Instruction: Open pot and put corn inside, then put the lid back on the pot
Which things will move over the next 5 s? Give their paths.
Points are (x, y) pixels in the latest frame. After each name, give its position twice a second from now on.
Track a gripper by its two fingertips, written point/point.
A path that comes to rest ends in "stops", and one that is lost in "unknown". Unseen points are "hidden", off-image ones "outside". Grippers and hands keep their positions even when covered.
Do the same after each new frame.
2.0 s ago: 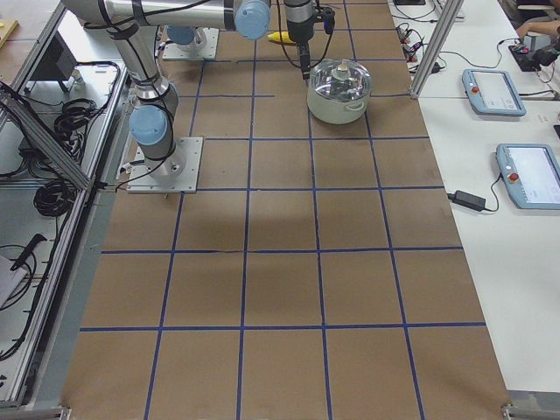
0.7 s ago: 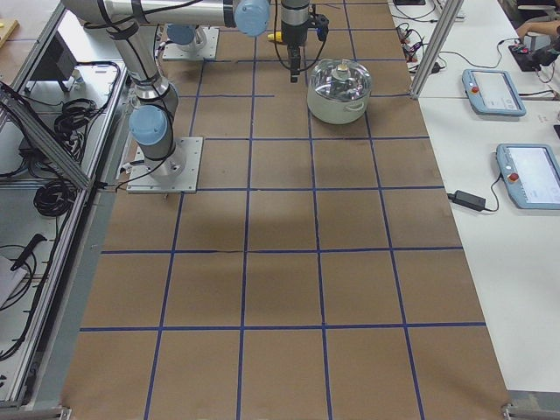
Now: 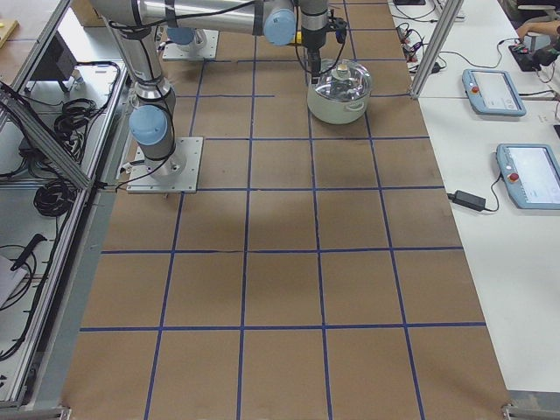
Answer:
glass pot lid: (340, 80) (340, 80) (340, 80) (340, 80) (340, 80) (340, 80) (340, 80) (340, 80) (340, 80) (341, 75) (344, 64)
robot's left gripper: outside outside outside outside outside outside/(299, 2) (297, 10)/(297, 20) (299, 12)/(297, 22) (298, 19)/(295, 29) (295, 28)/(292, 38) (295, 31)/(292, 41)
robot's right gripper: (311, 67)/(314, 83) (328, 62)/(332, 78) (339, 63)/(346, 78) (343, 65)/(345, 80) (343, 66)/(343, 80) (342, 62)/(342, 76) (344, 63)/(343, 77) (342, 63)/(342, 77) (341, 65)/(341, 77) (341, 68)/(341, 76) (343, 60)/(344, 68)

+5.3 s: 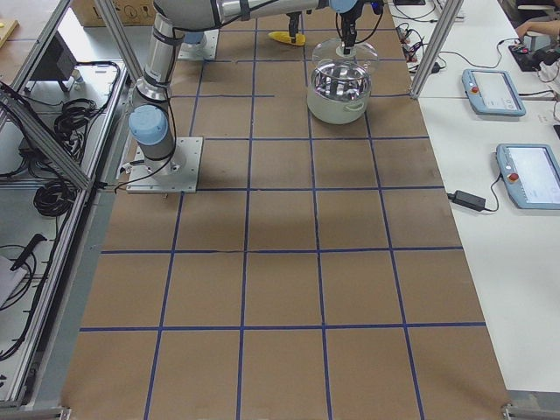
glass pot lid: (345, 59) (343, 57) (334, 58) (309, 67) (304, 73) (300, 78) (300, 77) (302, 76) (300, 77) (295, 79) (297, 82)
yellow corn cob: (286, 38) (289, 34) (291, 31) hidden hidden (310, 24) (321, 39) (333, 51) (340, 68) (345, 91) (346, 93)
robot's left gripper: (296, 33)/(294, 41) (298, 32)/(297, 35) (301, 12)/(300, 14) outside (310, 3)/(312, 5) (316, 17)/(318, 19) (328, 35)/(330, 37) (343, 48)/(345, 49) (345, 51)/(349, 52) (339, 46)/(352, 51) (337, 24)/(343, 31)
robot's right gripper: (345, 46)/(346, 54) (344, 42)/(349, 50) (330, 40)/(334, 49) (309, 50)/(313, 60) (302, 59)/(305, 69) (298, 63)/(301, 73) (295, 62)/(298, 71) (301, 60)/(304, 69) (295, 64)/(298, 73) stops

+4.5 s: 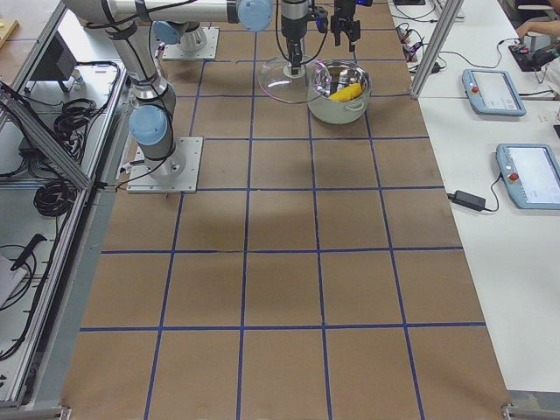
glass pot lid: (294, 80) (298, 83) (312, 79) (328, 74) (337, 73) (341, 75) stops
robot's left gripper: (339, 45)/(352, 51) (336, 21)/(341, 28) outside/(323, 3) outside/(306, 1) stops
robot's right gripper: (293, 65)/(295, 74) (296, 68)/(298, 77) (311, 61)/(314, 70) (328, 56)/(330, 64) (337, 60)/(339, 67) (341, 61)/(343, 69) (339, 63)/(342, 71) stops

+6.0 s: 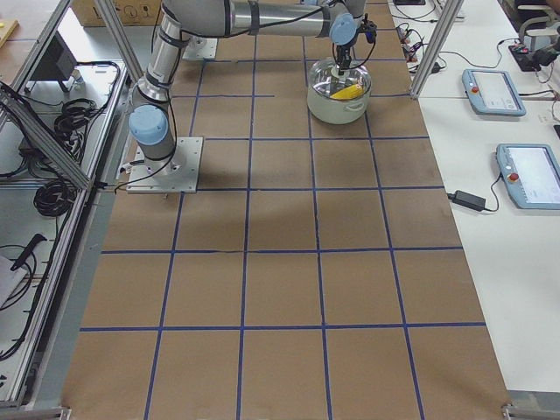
robot's right gripper: (339, 66)/(341, 74) (339, 65)/(341, 74) (338, 61)/(341, 75) (339, 51)/(343, 65) (337, 41)/(340, 56) (336, 39)/(338, 55) (335, 40)/(337, 55) (336, 43)/(339, 58) (337, 47)/(340, 61) (338, 51)/(342, 65) (338, 52)/(343, 65)

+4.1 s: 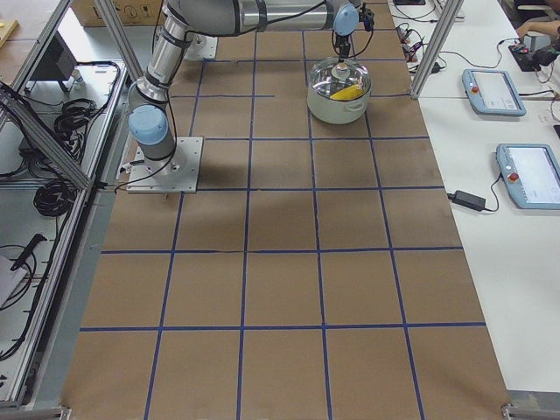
robot's right gripper: (337, 48)/(340, 62) (338, 52)/(343, 65) (338, 52)/(343, 65) (339, 41)/(344, 55) (343, 30)/(348, 45) (347, 43)/(352, 58) (340, 56)/(345, 71) (325, 51)/(329, 67) (301, 52)/(304, 68) (296, 54)/(299, 71) (302, 49)/(305, 66)

